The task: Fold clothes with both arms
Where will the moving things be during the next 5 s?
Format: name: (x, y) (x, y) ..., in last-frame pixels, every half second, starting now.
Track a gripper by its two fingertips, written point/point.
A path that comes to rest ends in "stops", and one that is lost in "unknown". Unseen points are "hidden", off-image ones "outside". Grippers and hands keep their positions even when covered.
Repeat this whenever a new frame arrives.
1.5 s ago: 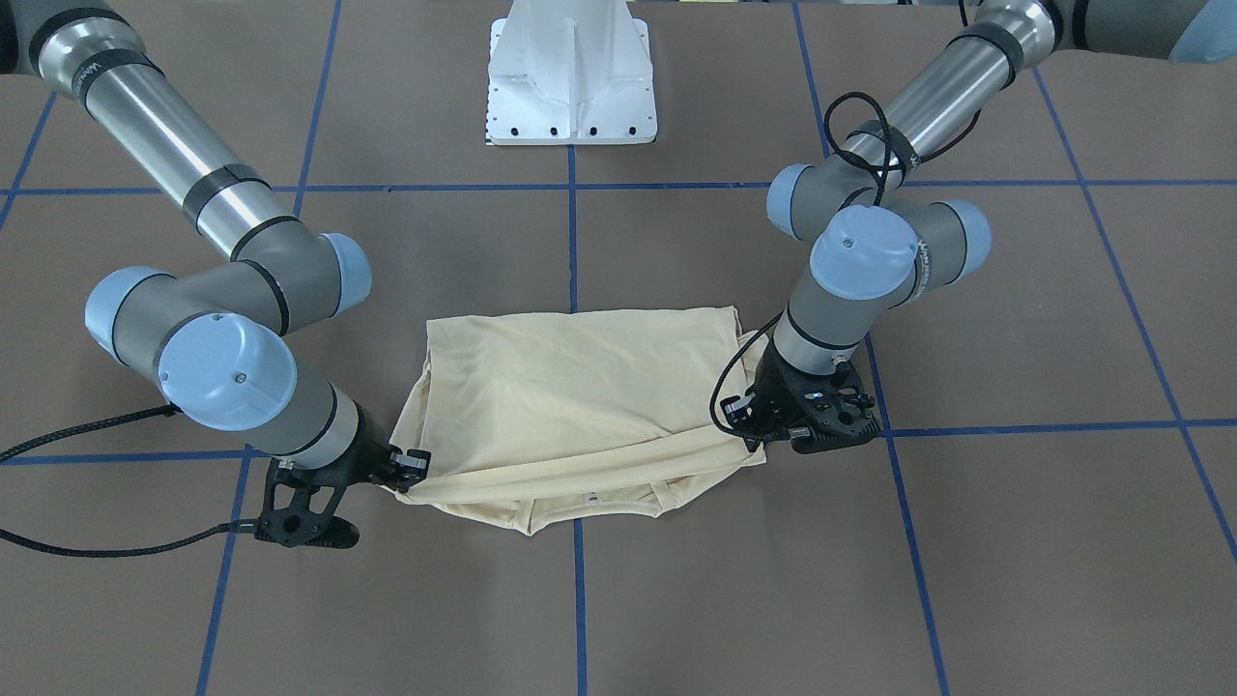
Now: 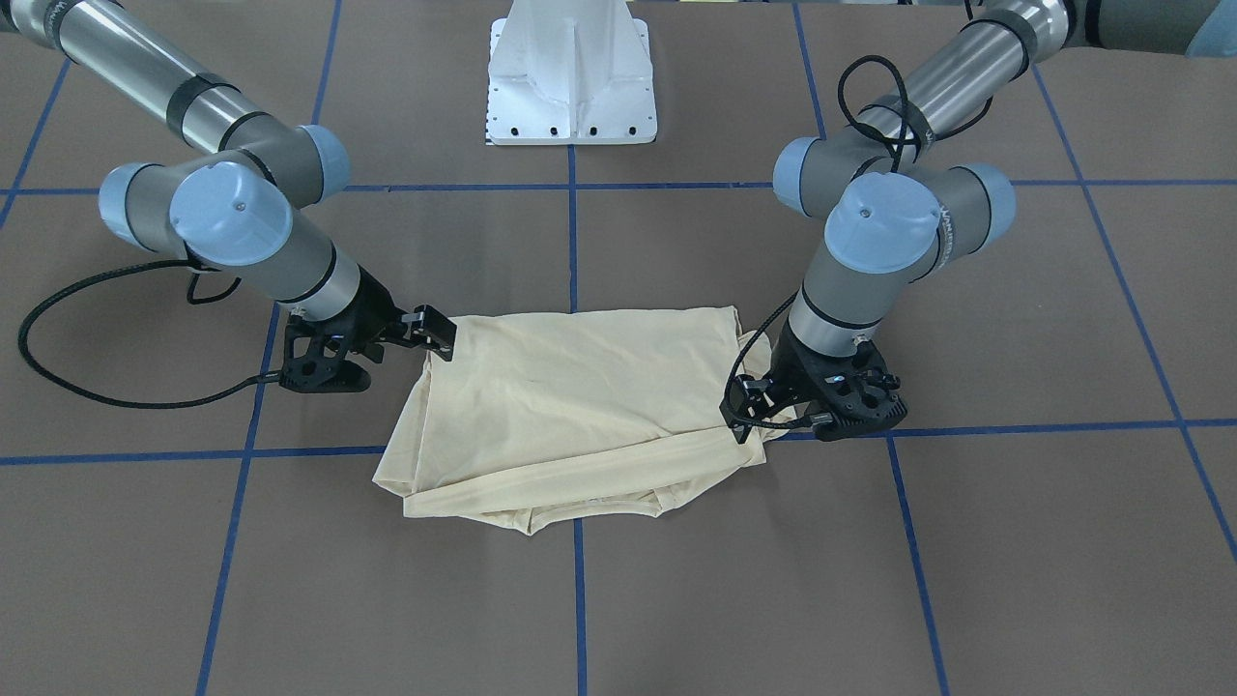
cream shirt: (574, 412) (574, 412) (574, 412) (574, 412) (574, 412) (571, 409) (546, 380) (520, 350) (501, 323) (491, 297) (481, 271)
robot's left gripper: (806, 423)/(739, 437) (804, 418)/(736, 430) (803, 415)/(735, 426) (813, 414)/(745, 426) (821, 413)/(755, 426) (824, 413)/(758, 426) (823, 412)/(757, 425) (822, 411)/(755, 423) (822, 411)/(756, 423) (825, 409)/(759, 422) (794, 374)/(729, 382)
robot's right gripper: (456, 352)/(392, 354) (471, 338)/(409, 339) (474, 334)/(415, 335) (476, 332)/(417, 334) (470, 334)/(419, 335) (452, 337)/(439, 338) (442, 329)/(441, 329) (404, 263)/(403, 263) (400, 174)/(399, 175) (408, 113)/(407, 113) (424, 133)/(393, 131)

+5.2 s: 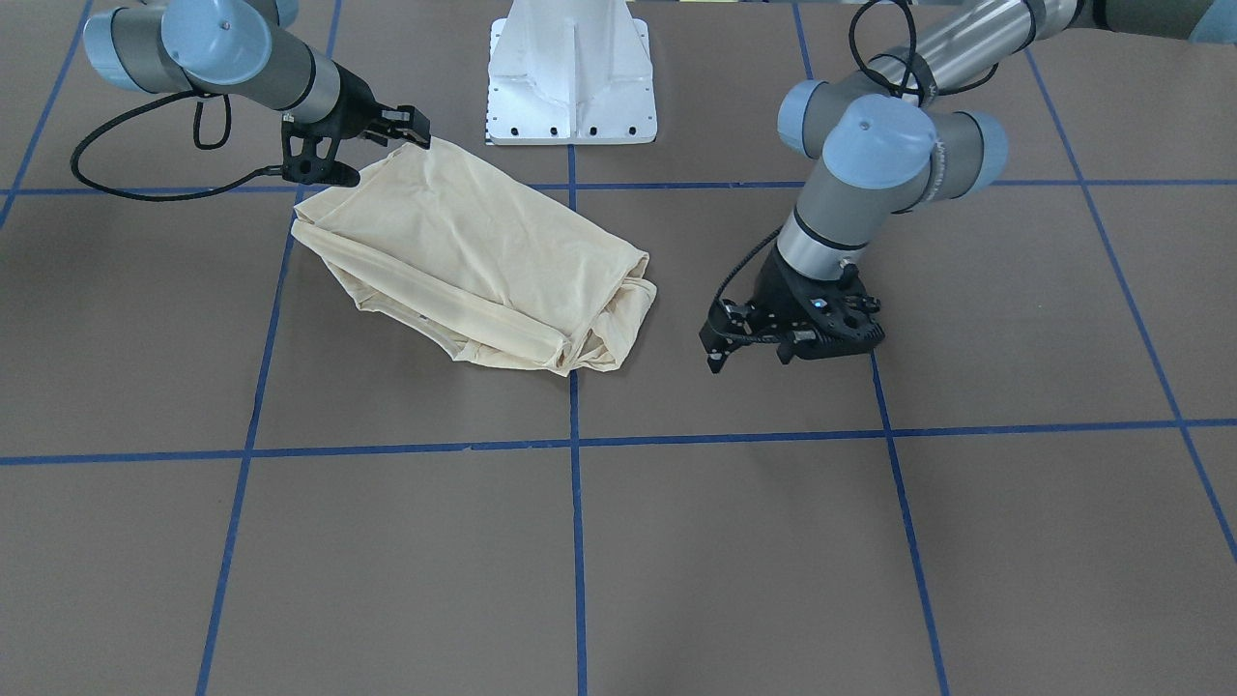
cream shirt: (477, 263) (477, 263) (477, 263) (477, 263) (477, 263) (477, 263) (477, 263) (483, 267) (510, 290) (537, 312) (550, 333)
robot's left gripper: (757, 348)/(695, 355) (666, 280)/(616, 289) (647, 257)/(599, 267) (655, 258)/(607, 271) (654, 255)/(607, 268) (649, 256)/(607, 267) (633, 262)/(615, 266) (627, 269)/(626, 269) (657, 313)/(656, 313) (665, 378)/(664, 378) (665, 437)/(663, 437)
robot's right gripper: (431, 155)/(389, 153) (449, 215)/(390, 214) (453, 231)/(394, 230) (453, 232)/(395, 230) (452, 233)/(393, 231) (450, 235)/(392, 232) (449, 237)/(390, 234) (446, 239)/(388, 236) (445, 242)/(387, 239) (444, 246)/(386, 242) (445, 253)/(387, 249)

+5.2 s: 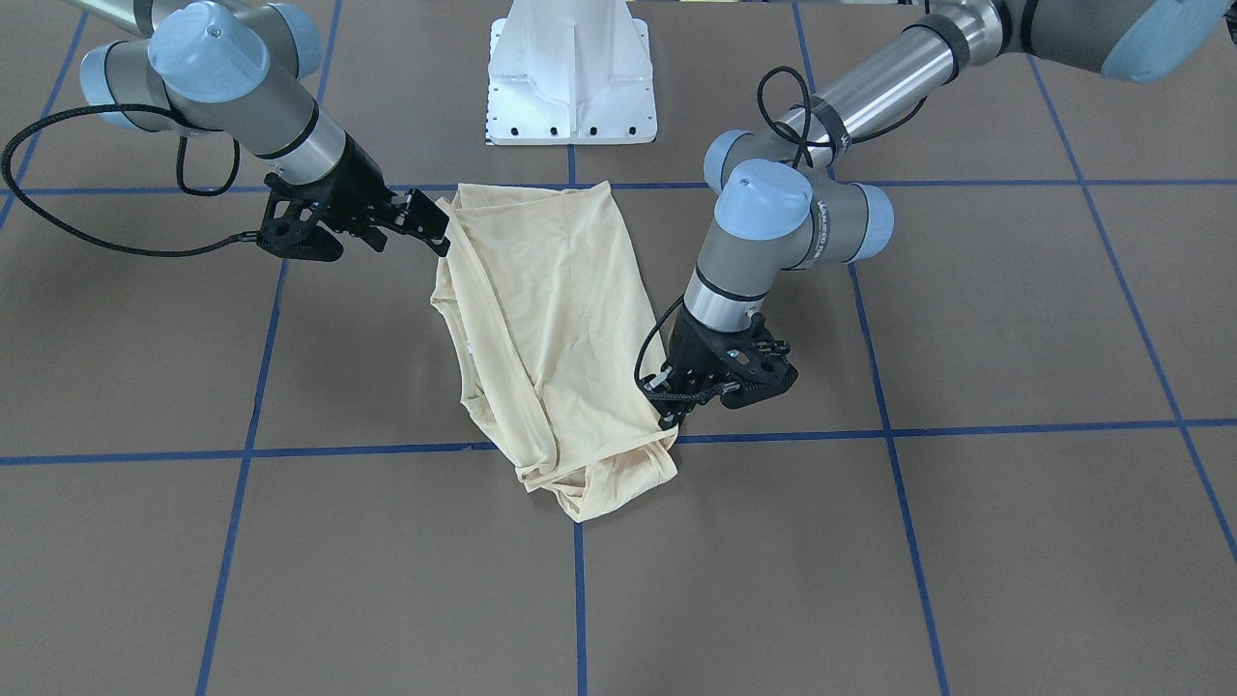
cream shirt: (553, 340) (556, 367) stops
robot's left gripper: (656, 457)/(655, 457) (644, 487)/(641, 487) (679, 473)/(635, 480) (735, 425)/(678, 431) (750, 411)/(692, 417) stops
robot's right gripper: (445, 256)/(386, 252) (445, 258)/(386, 254) (452, 258)/(390, 262) (492, 251)/(426, 260) (506, 242)/(444, 255) (502, 243)/(442, 257) (486, 251)/(426, 264) (463, 262)/(401, 275) (454, 271)/(390, 285) (501, 281)/(435, 299) (524, 310)/(463, 330)

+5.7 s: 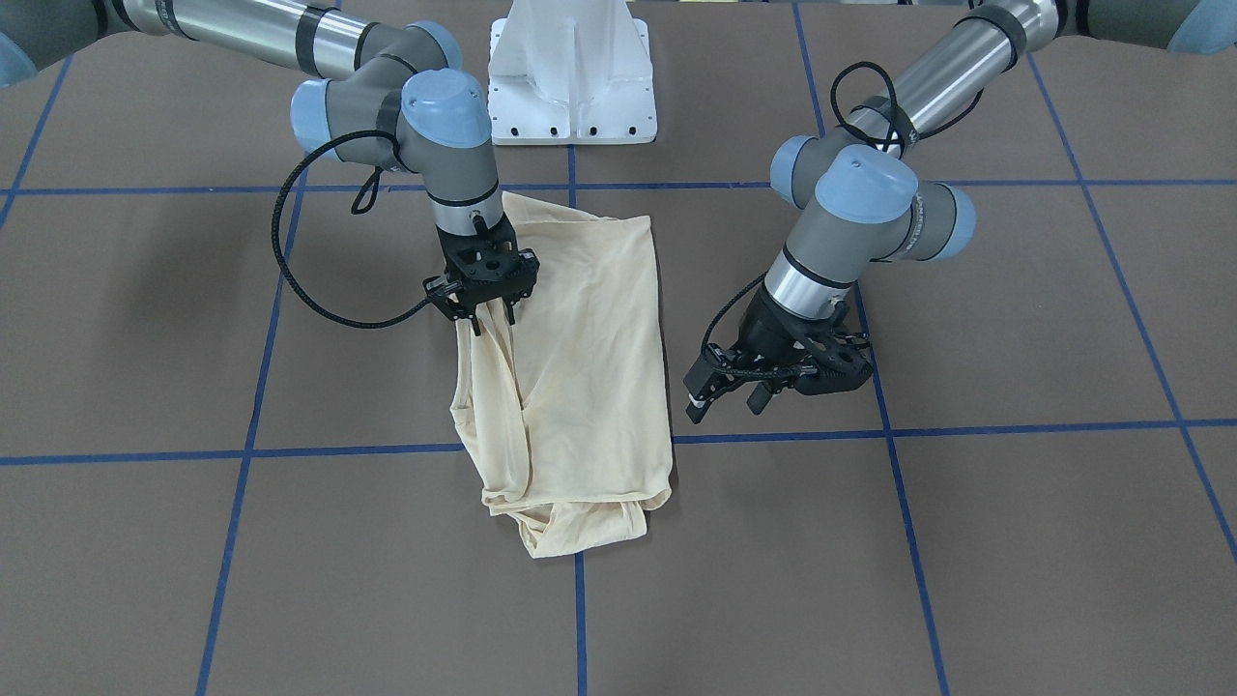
robot's right gripper: (509, 324)/(478, 334) (509, 326)/(478, 336) (508, 331)/(481, 340) (490, 343)/(485, 345) (474, 349)/(473, 350) (441, 338)/(430, 341) (466, 330)/(403, 348) (494, 385)/(423, 403) (512, 415)/(443, 433) (506, 423)/(437, 441) (464, 443)/(392, 462)

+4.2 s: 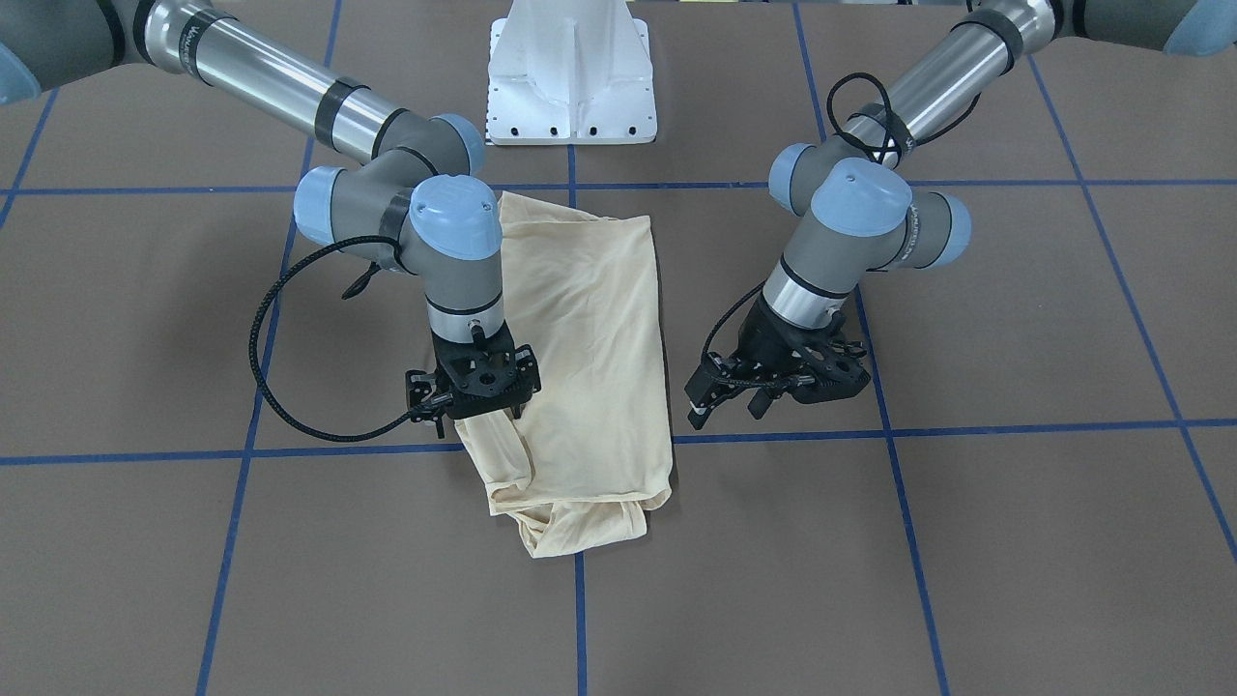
robot's left gripper: (750, 417)/(694, 425) (747, 420)/(691, 428) (743, 420)/(688, 428) (742, 419)/(686, 427) (725, 399)/(667, 401) (700, 324)/(647, 321) (686, 264)/(639, 265) (663, 242)/(624, 245) (653, 234)/(618, 238) (652, 229)/(617, 234) (644, 228)/(618, 232)
robot's right gripper: (513, 417)/(444, 435) (495, 430)/(424, 449) (431, 456)/(357, 475) (407, 467)/(329, 492) (443, 415)/(368, 444) (464, 334)/(392, 354) (494, 293)/(425, 307) stops

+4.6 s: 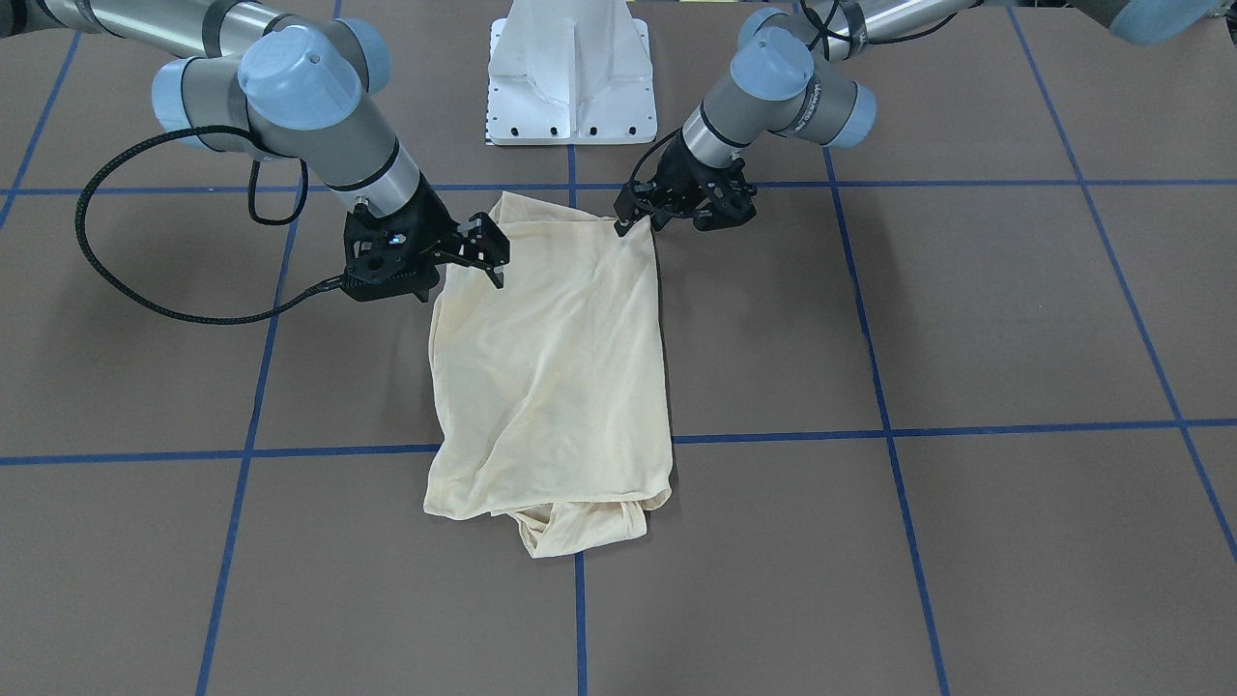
robot's left gripper: (651, 230)/(617, 234) (638, 227)/(621, 229) (630, 226)/(629, 226) (623, 220)/(622, 220) stops
robot's right gripper: (499, 285)/(431, 298) (497, 286)/(429, 299) (495, 284)/(427, 297) (495, 278)/(428, 289) (519, 255)/(457, 252) (513, 232)/(455, 217) (516, 223)/(460, 209) (513, 230)/(459, 216) (507, 240)/(454, 225) (507, 245)/(454, 229) (509, 243)/(468, 231)

